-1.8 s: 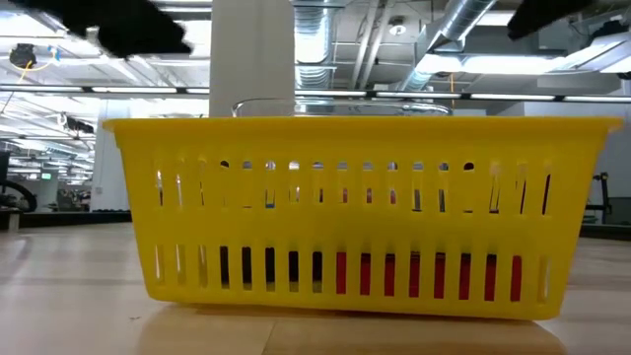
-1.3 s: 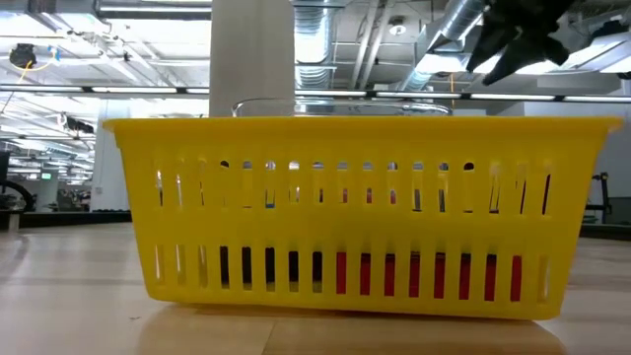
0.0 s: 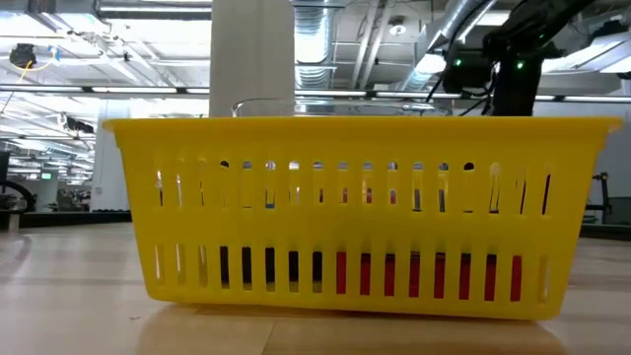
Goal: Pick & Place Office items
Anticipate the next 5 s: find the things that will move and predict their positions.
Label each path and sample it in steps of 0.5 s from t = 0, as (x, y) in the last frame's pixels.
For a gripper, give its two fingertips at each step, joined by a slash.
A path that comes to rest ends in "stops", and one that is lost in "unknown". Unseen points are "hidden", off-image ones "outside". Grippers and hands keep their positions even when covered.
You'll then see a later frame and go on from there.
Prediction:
robot's right gripper: (481, 182)/(506, 187) (494, 221)/(523, 222) (494, 237)/(523, 237) (493, 236)/(521, 233) (493, 237)/(517, 233) (493, 237)/(513, 235) (496, 236)/(508, 235) (528, 230)/(538, 229) outside outside outside

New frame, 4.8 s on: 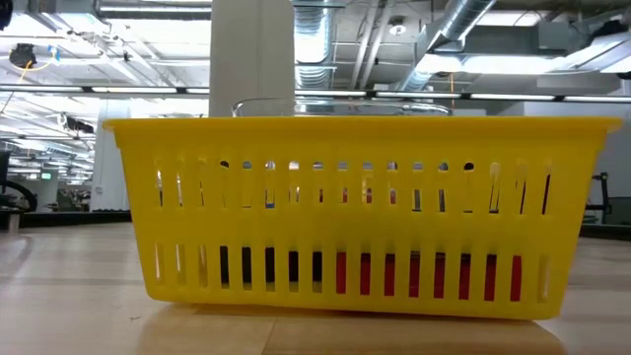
red digital clock: hidden hidden (386, 2) (330, 62) (352, 81) (334, 154) (315, 198) stops
clear plastic container: (342, 156) (342, 156) (342, 156) (342, 156) (360, 152) (367, 151) (367, 151) (367, 151) (356, 151) (342, 151) (337, 151)
robot's right gripper: outside outside outside (385, 90)/(379, 106) (416, 120)/(411, 131) (399, 115)/(394, 136) (453, 2)/(442, 37) (505, 121)/(505, 121) (469, 152)/(469, 152) (457, 148)/(457, 148) (489, 134)/(489, 134)

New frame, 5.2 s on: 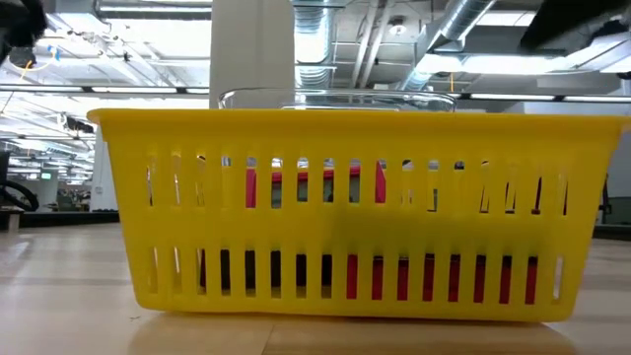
robot's left gripper: outside outside outside (116, 3)/outside (119, 22)/(94, 6) (147, 59)/(132, 49) (157, 60)/(146, 51) (158, 65)/(152, 60) (161, 82)/(155, 76) (164, 95)/(158, 89) (164, 99)/(159, 94)
robot's right gripper: (512, 62)/(512, 62) outside outside outside outside outside outside outside outside (512, 81)/(512, 81) (406, 80)/(406, 80)

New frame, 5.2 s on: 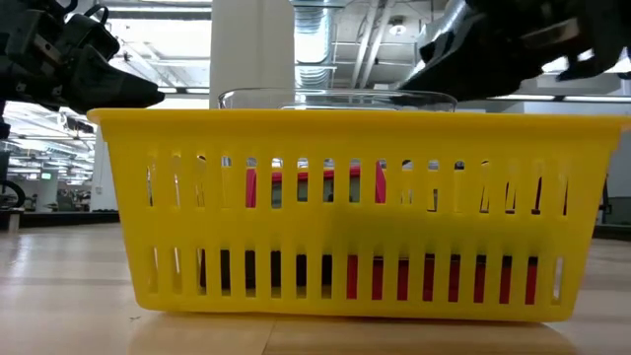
robot's right gripper: (396, 98)/(396, 98) (443, 100)/(443, 100) (478, 109)/(478, 109) (492, 143)/(492, 143) (505, 110)/(505, 110) (496, 108)/(496, 108) stops

